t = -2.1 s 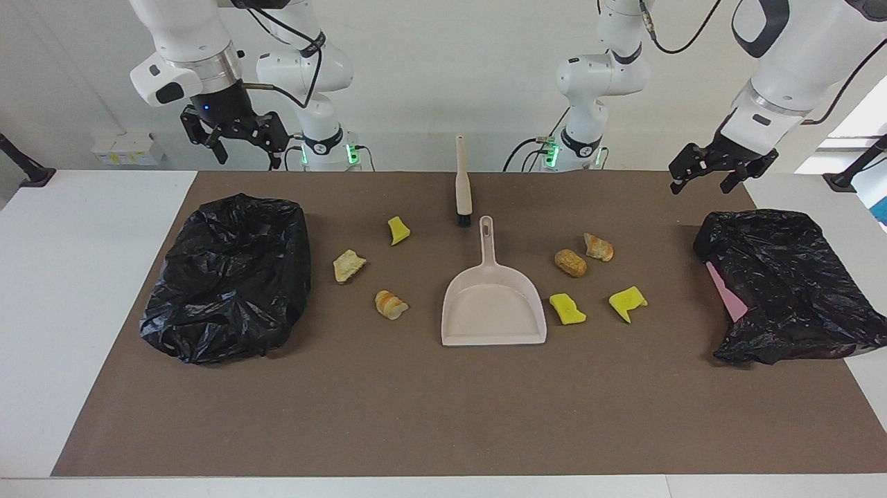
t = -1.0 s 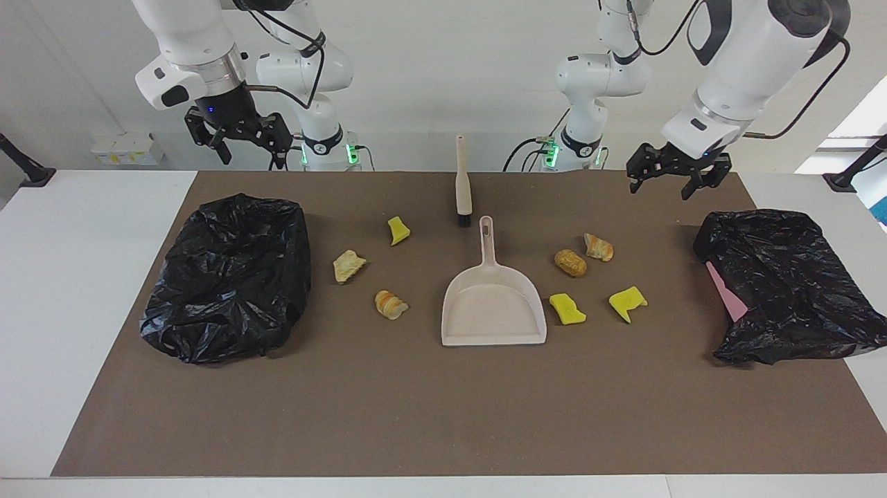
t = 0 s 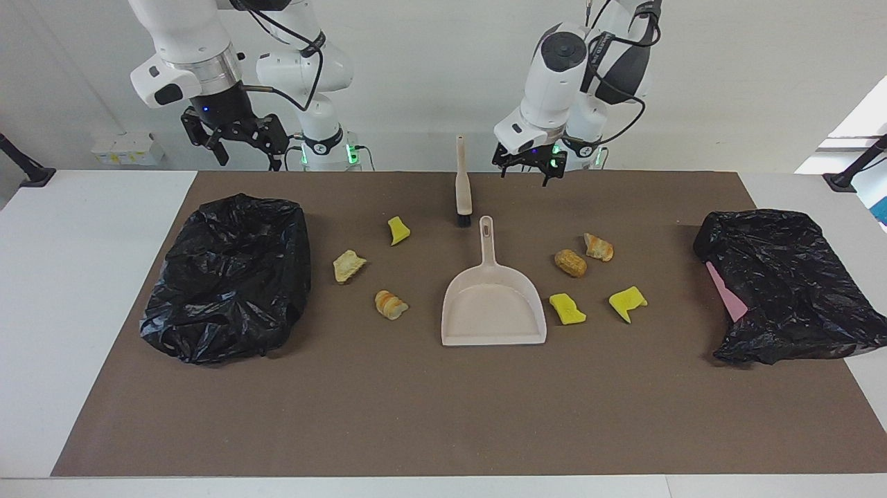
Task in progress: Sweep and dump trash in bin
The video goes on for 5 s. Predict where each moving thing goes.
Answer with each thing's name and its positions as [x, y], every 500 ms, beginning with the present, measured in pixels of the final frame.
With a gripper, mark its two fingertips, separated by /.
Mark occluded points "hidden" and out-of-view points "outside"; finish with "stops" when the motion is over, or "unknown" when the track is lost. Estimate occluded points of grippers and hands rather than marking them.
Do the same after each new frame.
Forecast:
beige dustpan: [492, 297] [492, 297] [492, 297] [492, 297] [492, 297] [492, 297] [492, 297] [492, 297] [490, 297] [478, 289] [464, 280]
beige hand brush with black bristles: [463, 185] [463, 185] [463, 185] [463, 185] [463, 185] [471, 187] [489, 190] [526, 200] [572, 213] [608, 219] [615, 222]
robot's left gripper: [506, 175]/[544, 183] [455, 169]/[488, 174] [443, 165]/[473, 170] [442, 165]/[472, 171] [444, 162]/[469, 167] [454, 166]/[463, 167] [473, 168]/[481, 168] [508, 175]/[516, 172] [546, 191]/[554, 187] [601, 199]/[609, 195] [592, 200]/[599, 196]
robot's right gripper: [227, 162]/[276, 168] [261, 190]/[311, 192] [355, 232]/[401, 233] [425, 248]/[467, 249] [471, 256]/[509, 256] [473, 257]/[509, 257] [472, 257]/[503, 257] [482, 256]/[497, 256] [475, 253]/[488, 252] [439, 247]/[450, 241] [413, 257]/[419, 248]

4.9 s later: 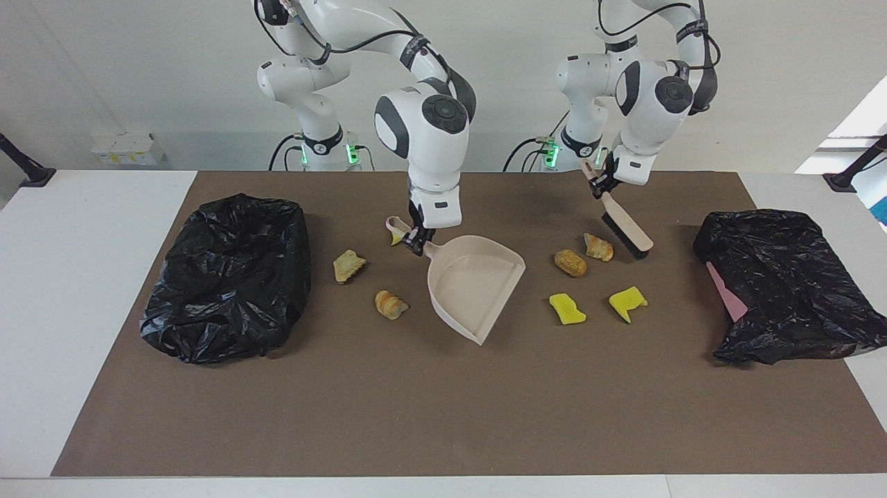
beige hand brush with black bristles: [622, 219] [592, 232] [578, 248] [625, 260] [660, 267] [686, 297] [661, 300] [607, 279] [547, 269] [507, 259] [530, 243]
yellow sponge piece: [567, 308] [567, 308] [567, 308] [567, 308] [567, 308] [567, 308] [567, 308] [561, 308] [526, 305] [482, 294] [475, 293]
pointed yellow sponge piece: [628, 302] [628, 302] [628, 302] [659, 315] [657, 318] [654, 318] [639, 311] [587, 289] [526, 279] [484, 273] [480, 274]
brown bread roll: [570, 263] [570, 263] [550, 275] [549, 275] [549, 275] [549, 275] [549, 275] [543, 273] [508, 262] [478, 254] [473, 253]
golden croissant piece: [599, 248] [584, 253] [566, 266] [565, 268] [565, 268] [565, 268] [565, 268] [560, 267] [530, 256] [525, 251] [523, 250]
robot's left gripper: [597, 197]/[605, 193] [569, 215]/[577, 211] [555, 229]/[562, 225] [601, 238]/[610, 235] [634, 240]/[643, 238] [671, 271]/[682, 270] [648, 273]/[659, 274] [601, 253]/[611, 253] [539, 246]/[549, 246] [497, 231]/[506, 233] [520, 217]/[529, 218]
robot's right gripper: [418, 254]/[425, 245] [403, 267]/[406, 256] [420, 287]/[421, 276] [431, 287]/[431, 276] [433, 284]/[433, 274] [434, 281]/[434, 270] stops

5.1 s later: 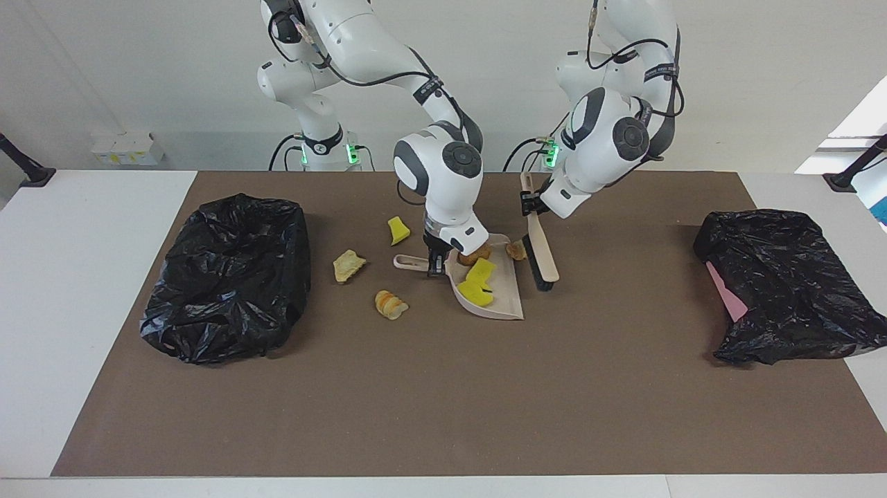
beige dustpan: [475, 277] [475, 277] [475, 277] [475, 277] [468, 277] [431, 271] [363, 257] [294, 246] [237, 242] [210, 242] [206, 234]
beige hand brush with black bristles: [536, 239] [548, 229] [525, 229] [510, 231] [522, 224] [513, 211] [497, 211] stops
yellow sponge piece: [475, 293] [475, 293] [476, 294] [477, 295] [469, 296] [431, 292] [362, 279] [294, 270] [230, 266] [215, 265] [229, 260]
pointed yellow sponge piece: [481, 274] [481, 274] [481, 275] [481, 277] [474, 277] [440, 271] [373, 257] [308, 246] [247, 242] [234, 246] [271, 254]
brown bread roll: [473, 253] [473, 253] [468, 259] [460, 268] [453, 269] [417, 264] [348, 248] [283, 237] [223, 232] [206, 234] [254, 235]
golden croissant piece: [523, 250] [523, 250] [507, 252] [483, 255] [477, 255] [444, 248] [382, 233] [320, 221] [263, 219] [244, 222] [271, 227]
robot's left gripper: [526, 213]/[535, 213] [537, 203]/[545, 200] [505, 206]/[514, 205] [498, 207]/[506, 209] [518, 201]/[527, 200] [500, 184]/[509, 183] [484, 192]/[493, 191] [475, 194]/[502, 191] [497, 218]/[529, 210] [563, 240]/[598, 236] [639, 241]/[681, 242]
robot's right gripper: [432, 276]/[432, 265] [431, 277]/[430, 266] [431, 277]/[430, 266] [431, 277]/[430, 266] [428, 277]/[428, 266] [384, 267]/[386, 257] [305, 251]/[308, 240] [236, 241]/[241, 229] [172, 234]/[178, 222] [154, 232]/[157, 220] [152, 215]/[156, 204]

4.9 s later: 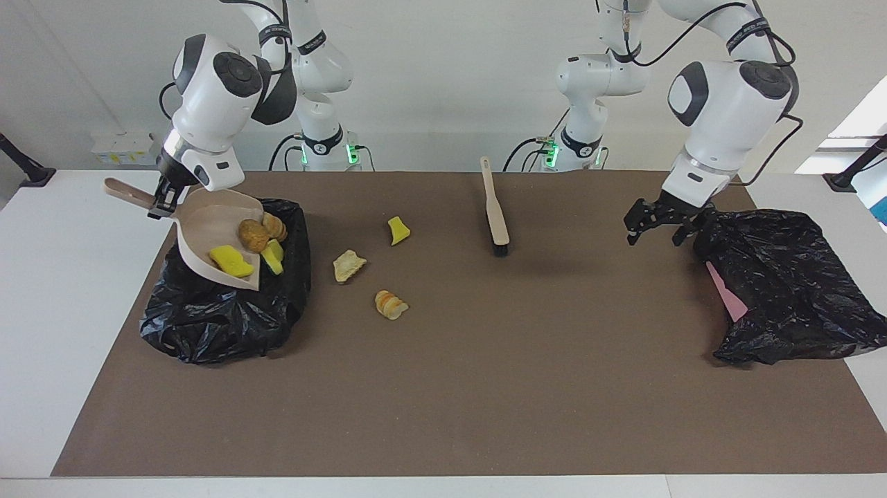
beige dustpan: [208, 234] [189, 232] [180, 220] [168, 211] [222, 242] [319, 281] [410, 316] [481, 322] [508, 320] stops
yellow sponge piece: [231, 260] [207, 261] [237, 267] [238, 270] hidden [238, 270] stops
brown bread roll: [252, 235] [270, 235] [270, 235] [269, 236] hidden [269, 237] stops
robot's left gripper: [631, 242]/[673, 243] [672, 217]/[716, 219] [686, 194]/[732, 195] [687, 196]/[735, 196] [687, 203]/[736, 204] [685, 206]/[734, 208] [683, 208]/[732, 211] [681, 209]/[729, 212] [680, 209]/[728, 212] [678, 210]/[726, 213] [662, 217]/[710, 221]
robot's right gripper: [154, 217]/[157, 205] [134, 206]/[140, 195] [133, 188]/[137, 176] [122, 176]/[126, 164] [160, 203]/[167, 193] [266, 236]/[278, 229] [382, 264]/[396, 262] [470, 275]/[483, 275] [499, 272]/[512, 272] [500, 274]/[512, 274] [496, 262]/[525, 262]

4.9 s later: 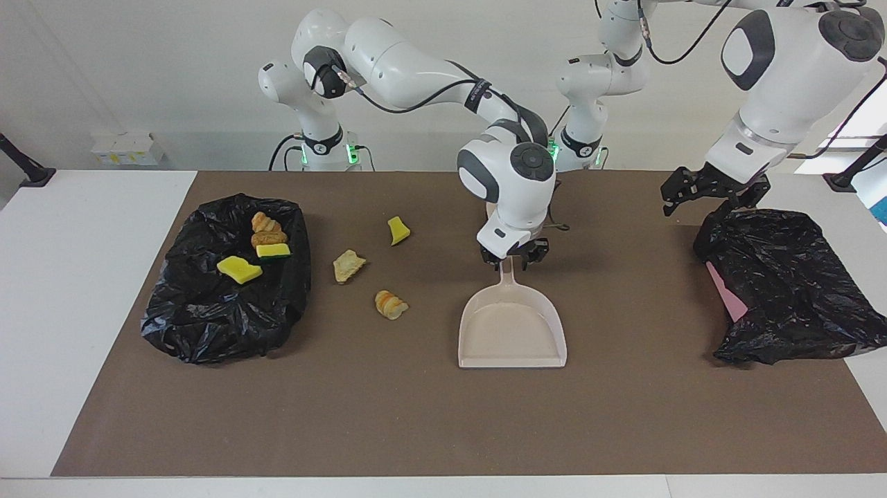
beige dustpan: [511, 321] [511, 321] [511, 321] [511, 321] [511, 321] [512, 324] [555, 334] [577, 320] [585, 295] [551, 262] [528, 247]
beige hand brush with black bristles: [495, 212] [495, 212] [495, 212] [495, 212] [495, 212] [495, 208] [460, 194] [403, 190] [391, 194] [419, 221] [429, 240]
small yellow sponge wedge: [399, 230] [399, 230] [399, 230] [399, 230] [399, 230] [399, 230] [399, 230] [399, 230] [399, 230] [421, 253] [436, 276]
robot's left gripper: [670, 212]/[718, 216] [631, 242]/[677, 250] [567, 269]/[609, 280] [502, 265]/[540, 271] [496, 265]/[527, 269] [506, 268]/[519, 270] [560, 278]/[573, 282] [615, 269]/[626, 278] [637, 262]/[645, 273] [597, 243]/[600, 253] [572, 231]/[574, 241]
robot's right gripper: [497, 269]/[522, 268] [490, 217]/[526, 216] [483, 185]/[517, 182] [474, 184]/[504, 180] [477, 182]/[497, 180] [483, 182]/[491, 181] [462, 163]/[472, 163] [405, 156]/[414, 160] [405, 167]/[412, 172] [435, 193]/[443, 197] [441, 208]/[450, 211]

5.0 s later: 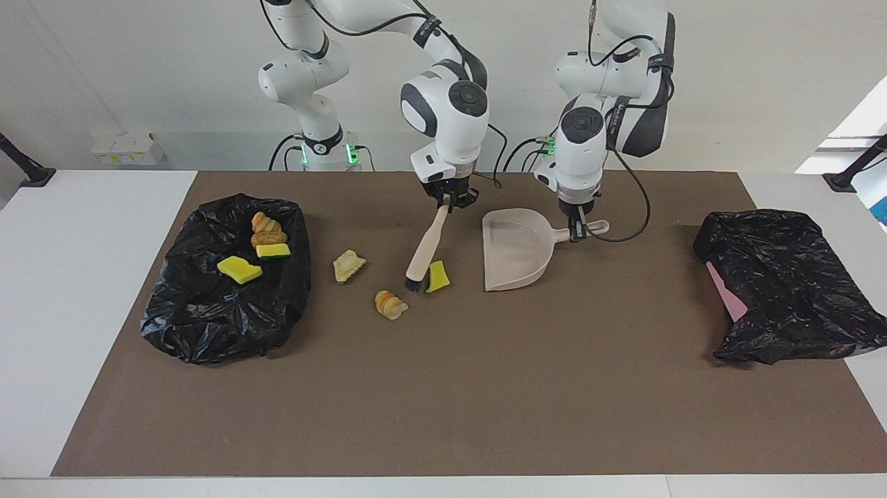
beige dustpan: [527, 246] [524, 254] [521, 257] stops
beige hand brush with black bristles: [430, 241] [370, 238] [348, 231] [337, 232] [343, 252] [354, 270] [387, 264] [436, 238] [458, 230] [427, 264] [414, 288]
small yellow sponge wedge: [437, 277] [434, 274] [434, 274] [434, 274] [434, 274] [434, 274] [447, 269] [489, 253] [506, 247] stops
pale bread chunk: [348, 266] [348, 266] [348, 266] [349, 266] [359, 276] [373, 286] [408, 282] [459, 264] [471, 257] stops
orange-striped croissant piece: [391, 304] [391, 304] [391, 304] [391, 304] [391, 304] [399, 309] [419, 313] [438, 313] stops
robot's right gripper: [439, 207]/[448, 210] [380, 199]/[389, 203] [351, 190]/[360, 194] [340, 194]/[349, 197] [343, 214]/[352, 215] [350, 236]/[360, 237] [382, 234]/[391, 233] [424, 207]/[433, 205] [446, 193]/[455, 190] [412, 226]/[422, 224] [387, 260]/[397, 258]

